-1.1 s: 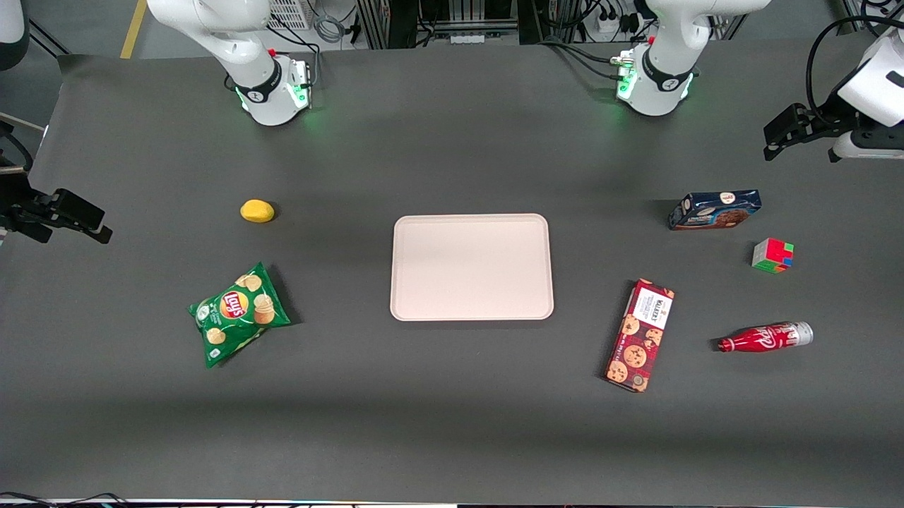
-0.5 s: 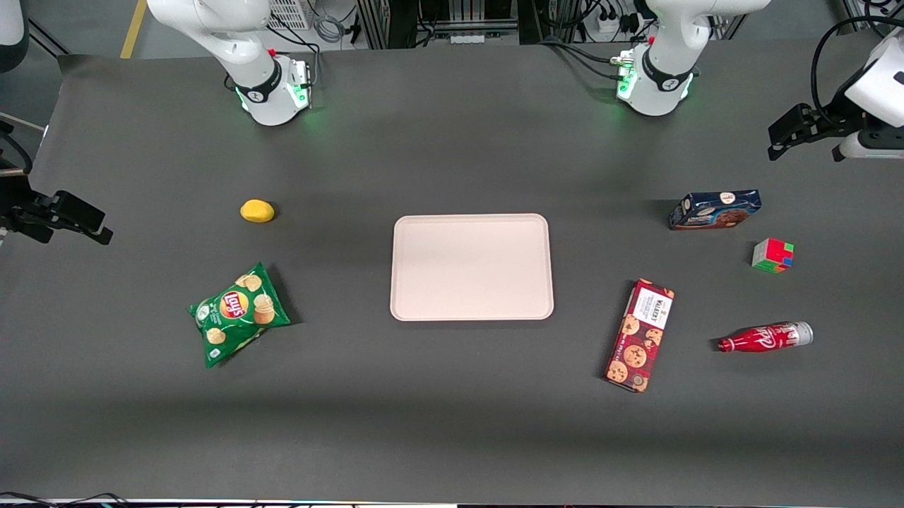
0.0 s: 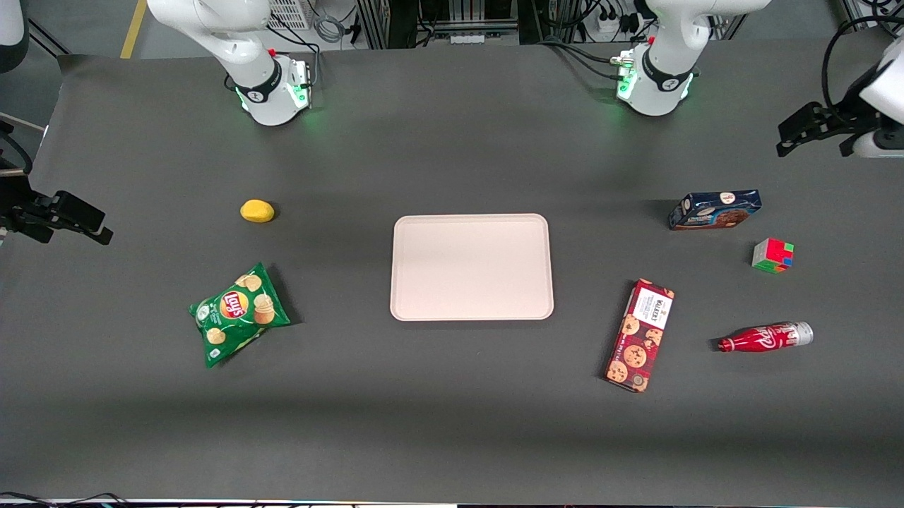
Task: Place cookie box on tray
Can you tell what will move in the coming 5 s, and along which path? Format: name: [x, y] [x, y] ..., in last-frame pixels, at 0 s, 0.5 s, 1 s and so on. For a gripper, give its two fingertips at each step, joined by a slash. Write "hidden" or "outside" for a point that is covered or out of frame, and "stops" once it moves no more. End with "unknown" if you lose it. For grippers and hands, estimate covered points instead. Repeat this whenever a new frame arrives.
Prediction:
dark blue cookie box: [715, 210] [715, 210] [715, 210] [715, 210] [715, 210] [715, 210] [715, 210] [715, 214] [714, 213] [672, 202] [587, 210]
right gripper: [777, 145]/[780, 157] [801, 145]/[807, 157] [812, 164]/[821, 171] [781, 217]/[798, 226] [746, 214]/[760, 224] [730, 209]/[740, 222] [721, 207]/[730, 220] [722, 207]/[724, 221] [725, 202]/[719, 217] [684, 191]/[674, 203] [596, 203]/[584, 210]

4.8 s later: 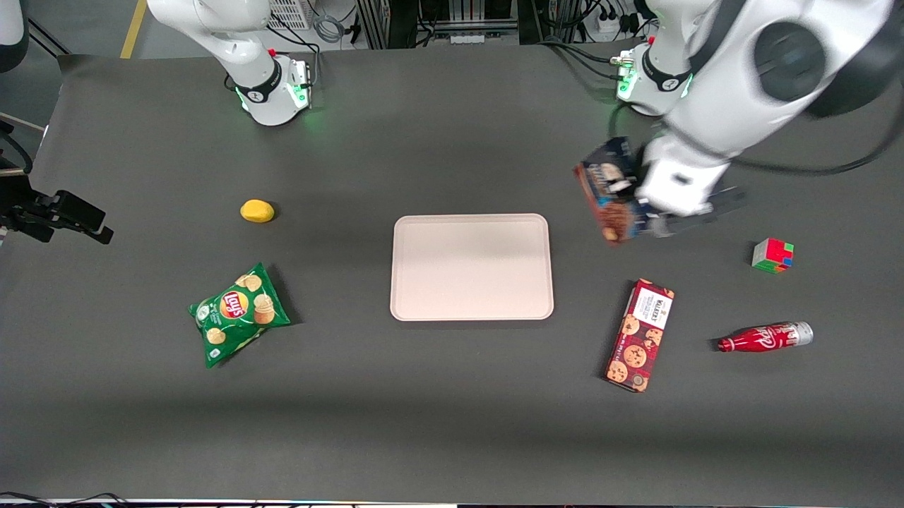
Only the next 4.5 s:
dark blue cookie box: [613, 193] [548, 234] [541, 251] [541, 259] [541, 266] stops
right gripper: [623, 185]/[612, 193] [557, 230]/[542, 234] [548, 247]/[534, 250] [545, 253]/[531, 256] [544, 257]/[528, 260] [557, 252]/[541, 256] [624, 214]/[621, 226] [706, 160]/[711, 174] [762, 117]/[765, 128] [751, 126]/[754, 137]

